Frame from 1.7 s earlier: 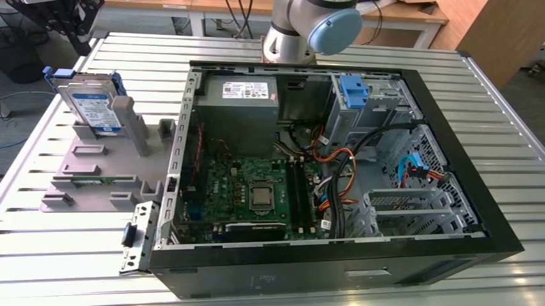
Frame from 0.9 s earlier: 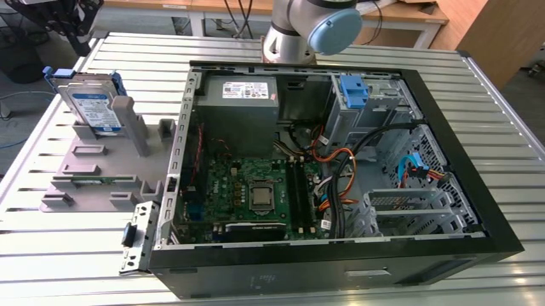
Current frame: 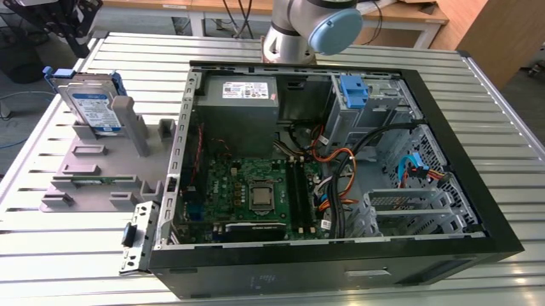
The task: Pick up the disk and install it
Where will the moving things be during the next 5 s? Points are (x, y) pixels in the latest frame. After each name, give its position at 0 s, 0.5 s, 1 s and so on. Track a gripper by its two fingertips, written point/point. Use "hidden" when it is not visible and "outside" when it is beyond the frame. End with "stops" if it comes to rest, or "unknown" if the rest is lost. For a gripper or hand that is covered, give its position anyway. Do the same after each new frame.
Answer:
gripper: (83, 58)/(82, 58) (82, 58)/(82, 58) (80, 61)/(79, 61) (77, 64)/(77, 64) (75, 69)/(75, 69) stops

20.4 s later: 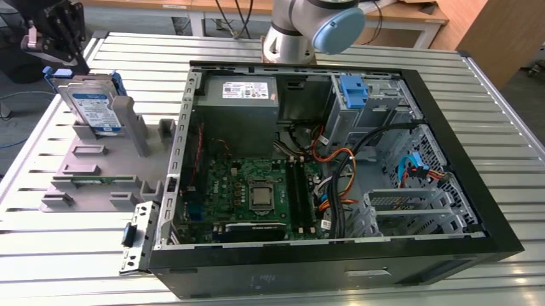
gripper: (80, 75)/(80, 76) (81, 75)/(80, 76) (81, 75)/(81, 76) (83, 72)/(79, 79) (84, 69)/(76, 82) (86, 64)/(73, 85) (87, 62)/(71, 87) (89, 66)/(74, 91) (91, 70)/(76, 95) (94, 74)/(79, 99) (94, 75)/(79, 100)

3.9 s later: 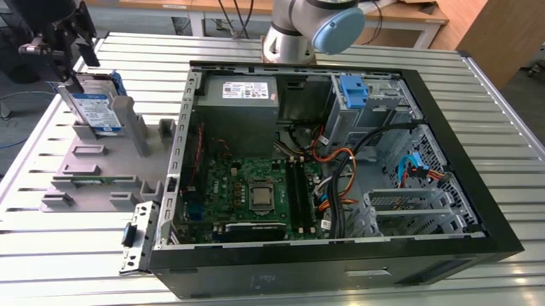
gripper: (91, 69)/(76, 95) (93, 73)/(78, 98) (94, 75)/(80, 100) (94, 75)/(79, 100) (91, 75)/(76, 100) (87, 75)/(73, 100) (84, 75)/(69, 99) (81, 75)/(66, 99) stops

